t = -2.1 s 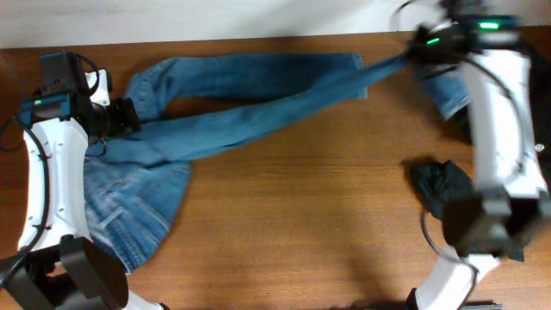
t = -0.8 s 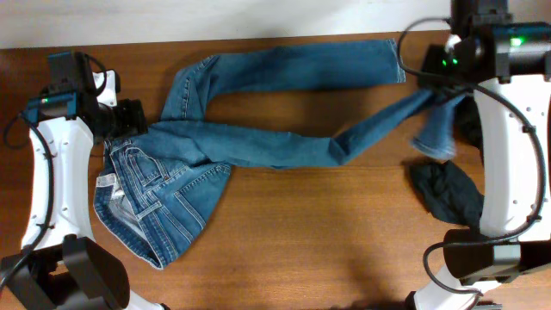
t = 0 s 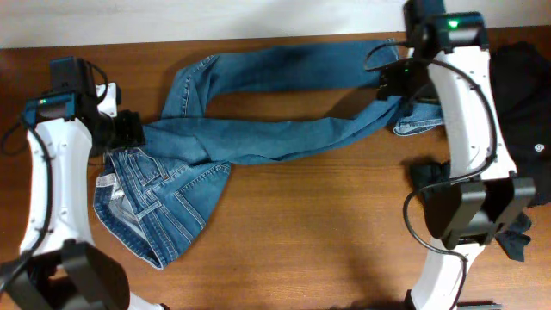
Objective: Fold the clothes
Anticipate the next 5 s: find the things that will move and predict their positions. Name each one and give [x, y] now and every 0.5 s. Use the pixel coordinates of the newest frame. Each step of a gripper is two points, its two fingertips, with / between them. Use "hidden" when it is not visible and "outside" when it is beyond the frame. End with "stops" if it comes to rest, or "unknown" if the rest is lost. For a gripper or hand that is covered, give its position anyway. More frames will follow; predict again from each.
blue denim jeans: [235, 138] [235, 138] [236, 138] [238, 138] [186, 123] [158, 125] [158, 124] [156, 124] [189, 118] [211, 137] [197, 140]
robot's left gripper: [112, 144]/[143, 137] [86, 170]/[125, 152] [128, 208]/[159, 190] [164, 196]/[164, 195] [53, 79]/[54, 78] [13, 71]/[15, 71] [10, 72]/[12, 71] [4, 74]/[6, 73] outside outside outside
robot's right gripper: [387, 98]/[432, 101] [365, 99]/[409, 102] [364, 101]/[409, 103] [364, 101]/[409, 103] [364, 100]/[408, 102] [360, 107]/[404, 108] [329, 123]/[363, 124] [368, 127]/[369, 127] [505, 75]/[505, 75] [527, 92]/[530, 93] [493, 72]/[506, 76]

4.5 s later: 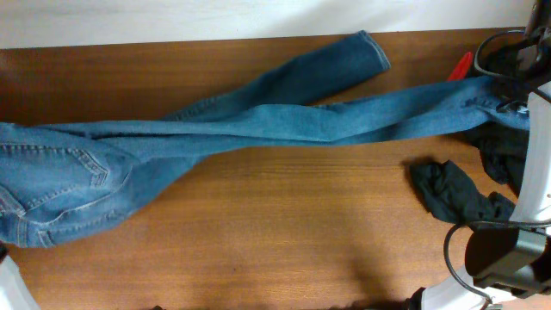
blue denim jeans: [211, 137] [197, 140] [180, 145] [153, 157] [148, 159] [148, 159] [148, 159] [152, 155] [157, 151] [180, 149] [198, 146]
robot's right gripper: [527, 92]/[530, 93] [493, 72]/[506, 76] [455, 110]/[473, 116] [422, 119]/[453, 126] [373, 158]/[395, 161] [365, 156]/[385, 159] [368, 155]/[385, 158] [373, 157]/[373, 157] [416, 111]/[416, 111] outside outside

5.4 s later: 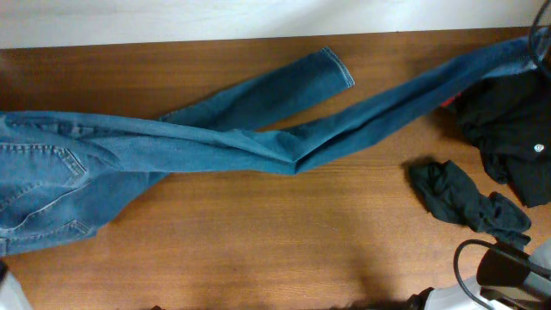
blue denim jeans: [192, 146] [188, 156] [191, 129] [183, 121] [178, 93] [204, 120] [225, 149] [226, 151] [226, 151] [225, 152] [223, 155]
robot's left gripper: outside outside outside outside outside outside outside [28, 115]/[28, 115] [41, 154]/[41, 154] [91, 201]/[91, 201] [93, 229]/[93, 229]
robot's right gripper: [549, 23]/[549, 23] [549, 27]/[549, 27] outside [538, 11]/[538, 11] outside [475, 5]/[479, 5] [462, 12]/[481, 14] [375, 69]/[384, 69] [363, 72]/[371, 72] [363, 73]/[371, 73] [368, 73]/[378, 72]

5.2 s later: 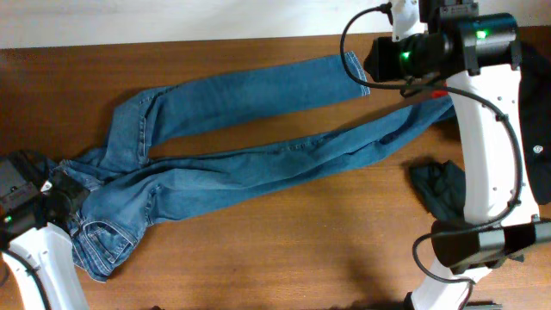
blue denim jeans: [222, 157] [222, 157] [224, 155] [237, 157] [239, 154] [232, 147] [226, 140] [228, 118] stops
robot's left gripper: [66, 198]/[66, 198] [113, 207]/[113, 207] [116, 211]/[116, 211] [113, 204]/[113, 204] [72, 146]/[85, 137] [92, 115]/[103, 108] [77, 61]/[77, 61] [45, 78]/[58, 72] [85, 124]/[100, 115] [112, 152]/[116, 150] [93, 174]/[93, 174]
robot's right gripper: [364, 65]/[376, 65] [292, 84]/[294, 84] [303, 95]/[303, 95] [400, 93]/[400, 93] [328, 61]/[344, 63] [314, 79]/[330, 80] [308, 82]/[324, 82] [302, 84]/[318, 84] [312, 102]/[331, 100] [297, 144]/[320, 137] [302, 149]/[316, 145]

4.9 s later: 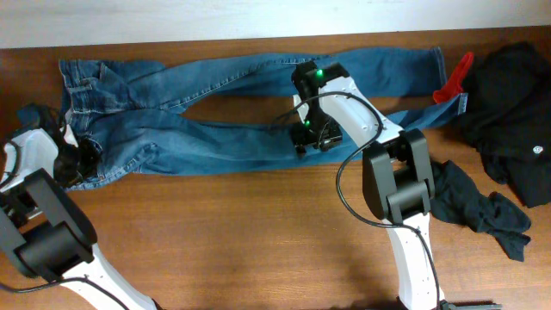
blue denim jeans: [226, 119] [231, 112] stops
robot's left gripper: [95, 172]/[95, 172] [89, 177]/[89, 177] [83, 178]/[88, 174] [84, 173]/[90, 169] [80, 167]/[87, 163] [98, 148]/[105, 146] [100, 147]/[107, 145] [84, 137]/[98, 133] [74, 116]/[98, 110] [82, 108]/[102, 104] [82, 110]/[89, 108]
robot's right gripper: [300, 156]/[322, 151] [324, 107]/[325, 107] [325, 110]/[346, 108] [318, 130]/[318, 130] [314, 168]/[314, 168] [276, 123]/[276, 122] [299, 163]/[299, 163] [268, 152]/[284, 141] [263, 142]/[282, 129] [264, 144]/[280, 133] [265, 146]/[281, 136]

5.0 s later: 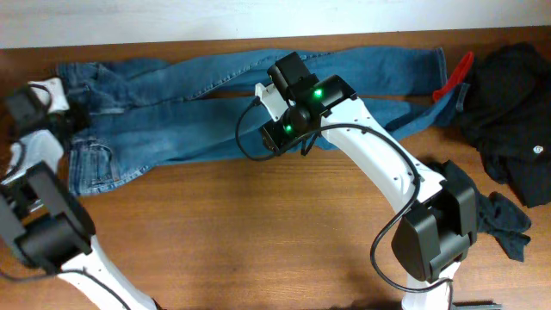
blue denim jeans: [231, 111] [198, 121] [202, 121] [204, 123] [200, 128] [200, 129] [200, 132] stops
robot's left gripper: [82, 110]/[89, 108] [24, 132]/[44, 122] [71, 128]/[82, 123] [141, 148]/[141, 148] [102, 170]/[102, 170] [107, 164]/[111, 162] [110, 162]/[114, 160] [99, 168]/[103, 166] [96, 169]/[99, 167] [99, 167]/[103, 166] [106, 164]/[109, 162]
robot's right gripper: [265, 146]/[281, 136] [273, 140]/[291, 131] [375, 94]/[393, 97] [390, 151]/[390, 151] [388, 152]/[388, 152] [366, 77]/[368, 77] [362, 101]/[362, 101] [345, 118]/[360, 119] [410, 85]/[430, 92] [394, 98]/[411, 104] [397, 90]/[397, 90]

